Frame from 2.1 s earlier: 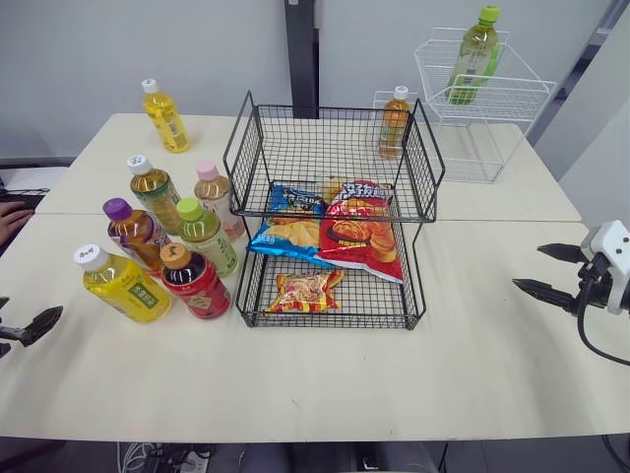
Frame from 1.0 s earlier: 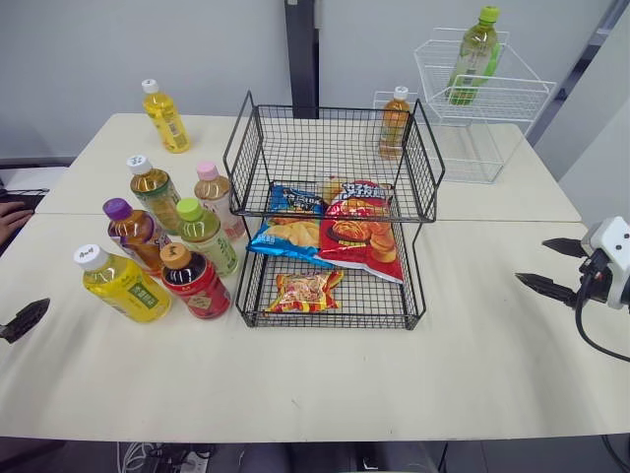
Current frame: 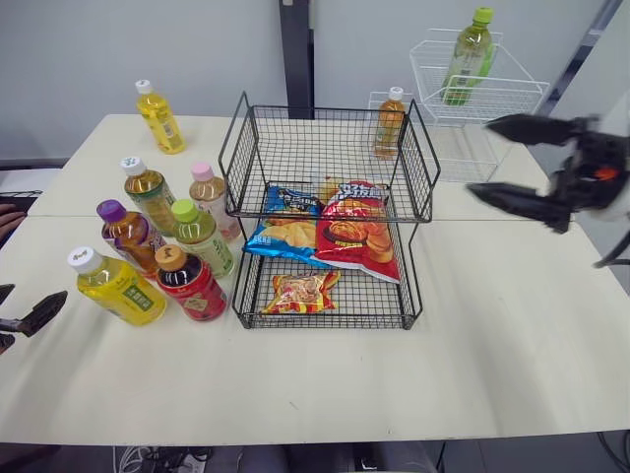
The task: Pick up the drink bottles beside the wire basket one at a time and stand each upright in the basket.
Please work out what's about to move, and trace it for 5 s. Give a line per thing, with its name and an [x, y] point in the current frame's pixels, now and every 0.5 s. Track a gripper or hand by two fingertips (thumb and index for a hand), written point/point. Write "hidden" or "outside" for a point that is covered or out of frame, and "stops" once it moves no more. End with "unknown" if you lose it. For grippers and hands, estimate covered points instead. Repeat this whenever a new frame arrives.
large yellow drink bottle with white cap: [119, 289] [130, 281] [134, 279] [130, 281] [126, 282] [77, 191] [187, 35] [339, 61] [395, 97] [395, 107] [393, 110]
iced tea bottle with purple cap: [135, 241] [146, 235] [151, 232] [149, 232] [148, 232] [152, 231] [160, 227] [160, 227] hidden [160, 226] hidden
dark green label tea bottle with white cap: [151, 199] [164, 193] [170, 192] [168, 191] [167, 190] [169, 190] [178, 185] [178, 185] hidden [178, 184] [177, 184]
red label bottle with orange cap: [190, 285] [199, 280] [203, 278] [203, 278] [202, 278] [204, 277] [211, 274] stops
pale green label bottle with green cap: [203, 240] [212, 236] [216, 235] [216, 235] [215, 235] [217, 234] [224, 231] [224, 231] hidden hidden [222, 231]
peach tea bottle with pink cap: [215, 204] [225, 200] [230, 199] [229, 199] [229, 198] [230, 197] [238, 194] [238, 194] [237, 194] hidden [236, 193]
left gripper: [67, 292]/[15, 285] [83, 276]/[27, 265] [107, 254]/[56, 241] [113, 248]/[74, 238] [120, 242]/[92, 234] [65, 131]/[39, 119] outside outside [428, 39]/[406, 21] [410, 45]/[388, 28] [364, 22]/[337, 3]
right gripper: [466, 186]/[485, 124] [391, 231]/[389, 168] [380, 236]/[377, 174] [381, 231]/[380, 169] [382, 225]/[384, 164] [399, 211]/[408, 154] [413, 220]/[434, 163] [424, 207]/[461, 159] [413, 201]/[461, 159] [407, 195]/[456, 153] [405, 189]/[453, 148]
human hand: [10, 205]/[16, 205] [19, 196]/[30, 197] [21, 193]/[37, 194] [21, 193]/[36, 193] [20, 192]/[36, 192] [15, 190]/[30, 190] [28, 182]/[48, 182] outside [26, 181]/[47, 182] stops

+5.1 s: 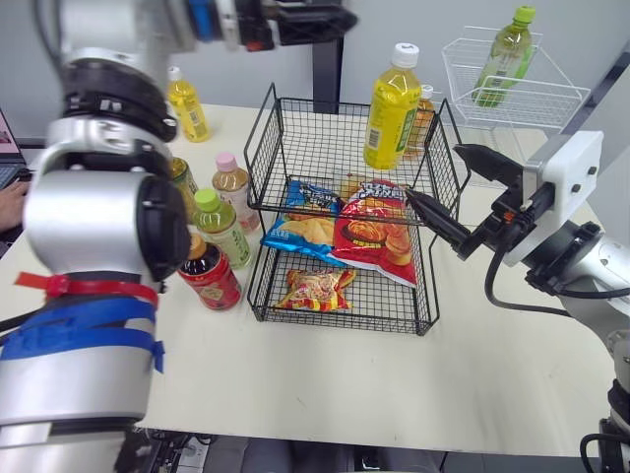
iced tea bottle with purple cap: hidden [154, 227] [157, 226] [158, 225] [155, 226] [155, 226] [116, 208] [161, 81] [252, 63] [335, 95] [346, 106]
left gripper: [357, 19]/[330, 0] [143, 95]/[95, 68] [100, 164]/[50, 142] [117, 222]/[71, 208] [143, 198]/[104, 187] [157, 192]/[131, 185] [119, 169]/[93, 159] outside outside [358, 43]/[338, 24] [369, 55]/[349, 38]
right gripper: [405, 188]/[453, 147] [388, 201]/[423, 153] [371, 225]/[392, 171] [355, 252]/[363, 193] [349, 252]/[360, 194] [346, 250]/[358, 192] [352, 234]/[369, 172] [384, 217]/[413, 159] [408, 208]/[448, 157] [424, 202]/[471, 156] [421, 193]/[469, 147]
human hand: [24, 182]/[45, 183] [24, 184]/[44, 187] [25, 184]/[46, 186] [26, 183]/[48, 184] [21, 185]/[43, 187] [20, 183]/[41, 185] outside [37, 172]/[59, 174] [32, 176]/[54, 177] stops

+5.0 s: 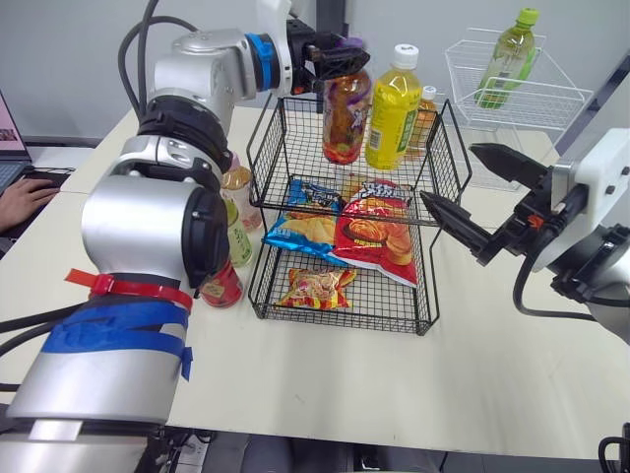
dark green label tea bottle with white cap: hidden hidden [172, 185] [173, 185] [181, 183] [181, 183] [181, 183] [189, 168] [234, 88] [275, 37] [296, 91]
left gripper: [370, 56]/[349, 39] [339, 43]/[306, 20] [231, 59]/[192, 31] [123, 147]/[80, 119] [136, 176]/[93, 164] [175, 145]/[137, 138] [191, 148]/[162, 142] [182, 149]/[162, 144] outside outside [308, 35]/[286, 18]
right gripper: [420, 192]/[469, 147] [413, 186]/[463, 140] [400, 195]/[440, 142] [370, 229]/[390, 168] [343, 253]/[356, 192] [335, 251]/[353, 191] [332, 250]/[352, 190] [335, 243]/[359, 184] [353, 223]/[382, 171] [368, 205]/[403, 158] [374, 196]/[413, 153]

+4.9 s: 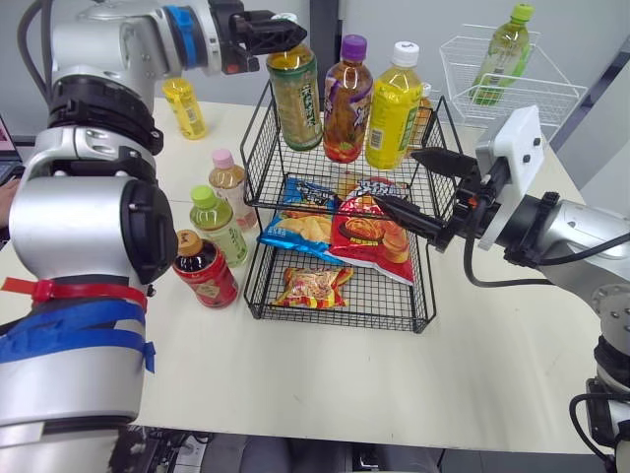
large yellow drink bottle with white cap: [394, 109] [394, 109] [394, 109] [392, 112] [396, 114] [396, 115] [396, 115] [402, 116] [408, 114] [414, 112] [417, 110]
iced tea bottle with purple cap: [348, 103] [348, 105] [348, 105] [347, 106] [351, 108] [351, 109] [351, 109] [356, 110] [359, 108] [361, 106] [363, 105]
dark green label tea bottle with white cap: [294, 89] [302, 99] [303, 98] [303, 99] [308, 102] [309, 102] [309, 102] [314, 102] [316, 100] [319, 98] [320, 97]
red label bottle with orange cap: [206, 270] [206, 270] [206, 270] [206, 269] [212, 266] [212, 266] [212, 266] [211, 269] [274, 216] [338, 163] [390, 122]
pale green label bottle with green cap: [219, 227] [219, 227] [219, 227] [220, 226] [225, 225] [225, 225] [225, 225] [228, 225] [231, 225] stops
peach tea bottle with pink cap: [233, 191] [233, 191] [233, 191] [234, 192] [239, 192] [239, 192] [239, 192] [243, 191] stops
left gripper: [307, 33]/[285, 15] [311, 47]/[290, 32] [298, 37]/[266, 10] [195, 95]/[155, 61] [148, 223]/[105, 191] [217, 237]/[167, 219] [234, 237]/[197, 224] [219, 235]/[200, 227] [293, 174]/[273, 159] [366, 113]/[345, 92] [420, 66]/[400, 37]
right gripper: [372, 196]/[411, 154] [384, 197]/[424, 152] [387, 199]/[425, 154] [381, 211]/[406, 155] [371, 259]/[373, 193] [367, 262]/[369, 197] [367, 257]/[370, 194] [369, 253]/[374, 191] [395, 242]/[410, 184] [420, 230]/[445, 176] [441, 220]/[474, 170]
human hand: [18, 180]/[41, 182] [20, 180]/[41, 182] outside [25, 182]/[48, 183] [31, 181]/[57, 183] [31, 181]/[57, 183] [31, 181]/[57, 183] [35, 178]/[61, 180] [38, 177]/[64, 178] [41, 175]/[67, 176] [43, 174]/[69, 175]

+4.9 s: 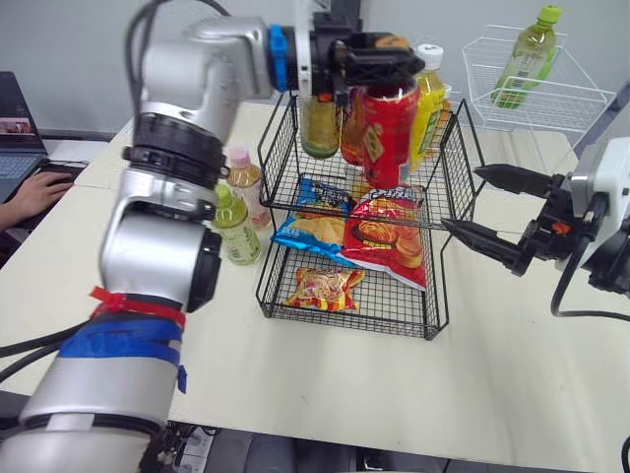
large yellow drink bottle with white cap: [418, 110] [413, 111] [409, 111] [405, 112] [408, 114] [409, 115] [407, 114] [407, 114] [413, 114] [423, 112] [416, 109]
iced tea bottle with purple cap: [363, 104] [362, 106] [360, 107] [360, 108] [363, 109] [364, 109] [361, 109] [362, 109] [369, 108] [380, 106] [372, 103]
dark green label tea bottle with white cap: [321, 97] [319, 98] [317, 99] [315, 100] [319, 100] [321, 102] [318, 102] [319, 102] [325, 100] [336, 97] [325, 95]
red label bottle with orange cap: [389, 120] [395, 128] [401, 135] [406, 141] [408, 142] [409, 142] [407, 142] [407, 142] [415, 142] [426, 142] [418, 139]
pale green label bottle with green cap: [235, 225] [233, 225] [231, 226] [230, 227] [233, 226] [235, 225] [232, 225] [232, 225] [213, 156] [182, 39] [293, 95]
left gripper: [424, 64]/[404, 37] [402, 73]/[384, 37] [380, 82]/[364, 37] [330, 93]/[310, 44] [213, 144]/[176, 113] [205, 200]/[163, 184] [238, 196]/[197, 185] [236, 195]/[207, 188] outside outside outside
right gripper: [441, 221]/[474, 170] [443, 219]/[477, 168] [446, 217]/[480, 166] [439, 228]/[469, 174] [409, 264]/[423, 201] [404, 261]/[415, 201] [406, 261]/[418, 200] [408, 262]/[418, 199] [413, 243]/[429, 181] [419, 211]/[446, 152] [435, 208]/[468, 154]

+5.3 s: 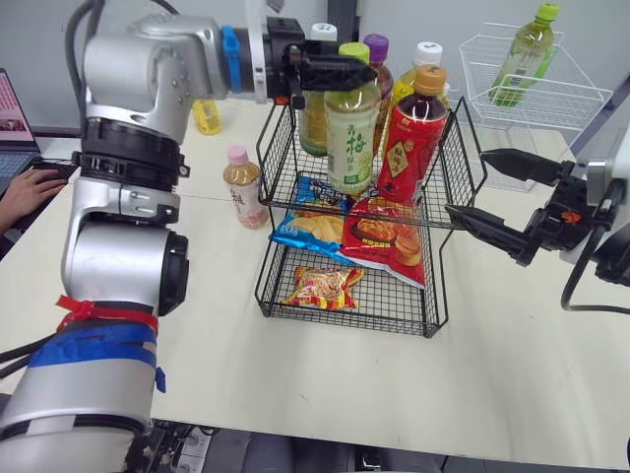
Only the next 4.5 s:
pale green label bottle with green cap: [352, 124] [358, 131] [360, 131] [358, 131] [359, 131] [362, 131] [359, 131] [363, 131] stops
left gripper: [377, 73]/[360, 51] [384, 89]/[366, 61] [380, 102]/[362, 64] [361, 114]/[344, 70] [337, 120]/[316, 76] [328, 128]/[307, 84] [225, 131]/[191, 95] [219, 147]/[184, 121] [233, 157]/[198, 138] [257, 152]/[231, 140]
right gripper: [444, 206]/[479, 155] [449, 209]/[484, 157] [454, 206]/[490, 154] [470, 189]/[512, 136] [400, 240]/[447, 190] [392, 235]/[439, 187] [385, 229]/[434, 185] [375, 240]/[419, 194] [367, 257]/[405, 207] [363, 266]/[399, 210]

